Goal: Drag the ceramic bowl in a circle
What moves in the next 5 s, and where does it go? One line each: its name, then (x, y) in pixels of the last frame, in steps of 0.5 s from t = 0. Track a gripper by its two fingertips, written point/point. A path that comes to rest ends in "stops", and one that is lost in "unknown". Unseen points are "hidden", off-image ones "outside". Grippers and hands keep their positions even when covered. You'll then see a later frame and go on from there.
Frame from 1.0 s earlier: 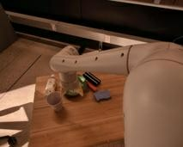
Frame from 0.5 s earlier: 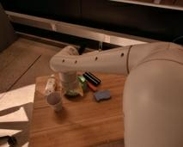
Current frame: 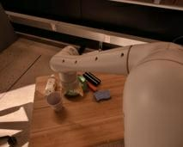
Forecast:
robot's right gripper: (64, 97)/(81, 95) (63, 97)/(81, 95) (63, 97)/(81, 95) (63, 94)/(81, 92) (73, 80)/(89, 80) (75, 79)/(91, 80) (79, 79)/(95, 80) (78, 83)/(92, 85) (78, 87)/(91, 89) (82, 87)/(87, 88) (87, 86)/(88, 86)

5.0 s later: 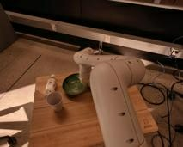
green ceramic bowl: (75, 84) (81, 83) (75, 79) (73, 78) (76, 82) (80, 85) (79, 86) (72, 85) (65, 83) (68, 88) (75, 88)
robot's right gripper: (87, 86)/(88, 86) (93, 82)/(94, 82) (88, 77)/(89, 77) (79, 77)/(80, 77) (79, 85)/(80, 85) (91, 88)/(92, 88) (92, 83)/(93, 83) (83, 79)/(84, 79) (78, 82)/(79, 82) (82, 88)/(83, 88) (87, 87)/(92, 87)

